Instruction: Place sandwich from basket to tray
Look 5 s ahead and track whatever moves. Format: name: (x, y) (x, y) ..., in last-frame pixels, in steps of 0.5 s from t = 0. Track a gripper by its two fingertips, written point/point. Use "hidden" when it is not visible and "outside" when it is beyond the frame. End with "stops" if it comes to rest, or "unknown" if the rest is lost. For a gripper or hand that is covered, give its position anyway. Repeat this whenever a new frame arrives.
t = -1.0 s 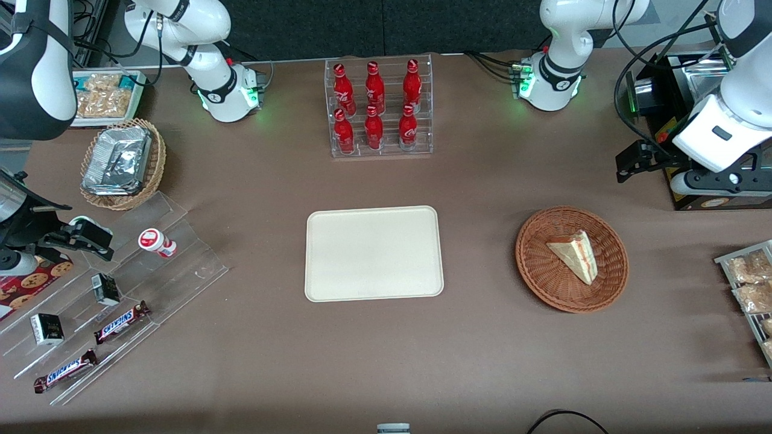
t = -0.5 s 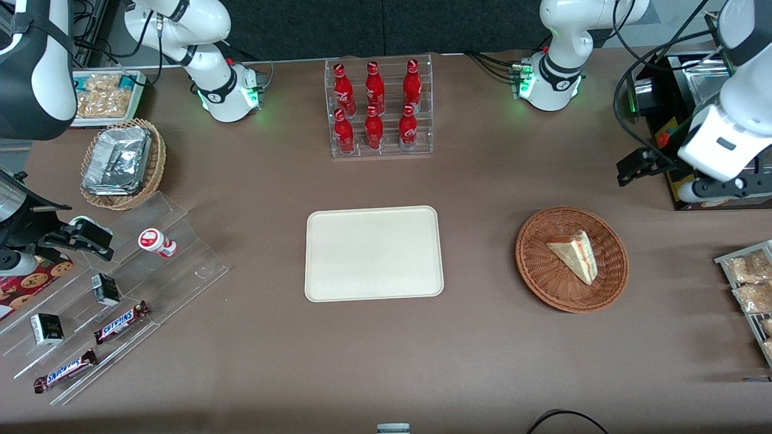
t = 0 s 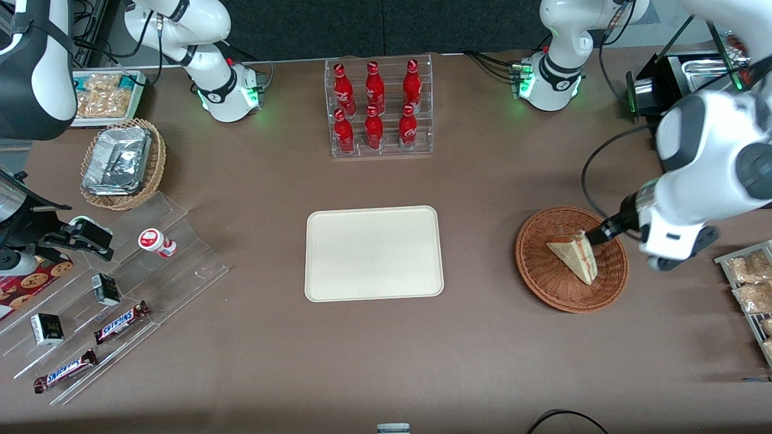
triangular sandwich: (577, 256) (577, 256) (577, 256) (577, 256) (578, 257) (535, 249) (445, 262) (389, 257) (373, 252) stops
gripper: (589, 237)/(621, 216) (568, 247)/(594, 227) (563, 257)/(586, 237) (565, 259)/(579, 246) (575, 255)/(583, 248) (526, 241)/(533, 237) (434, 245)/(440, 243) (381, 244)/(387, 244) (373, 238)/(379, 238) (367, 241)/(381, 240) (376, 238)/(413, 234)

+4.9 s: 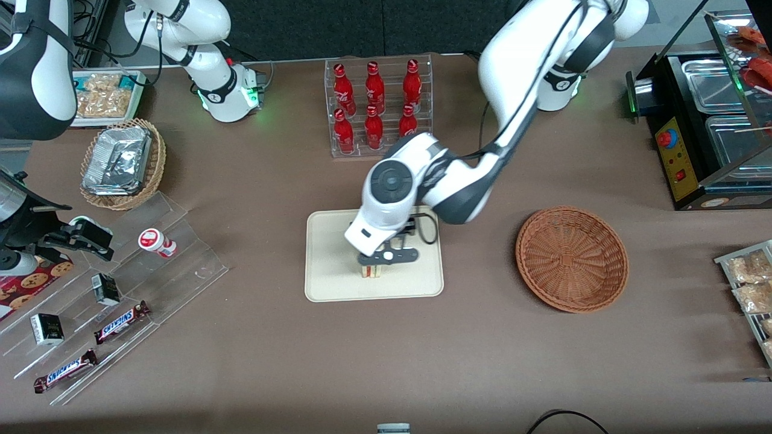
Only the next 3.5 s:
gripper: (365, 240)/(397, 237) (434, 224)/(475, 222) (528, 208)/(569, 207) (593, 179)/(636, 179) (623, 149)/(673, 148) (634, 156)/(686, 154) (631, 160)/(684, 159) (645, 158)/(698, 156)

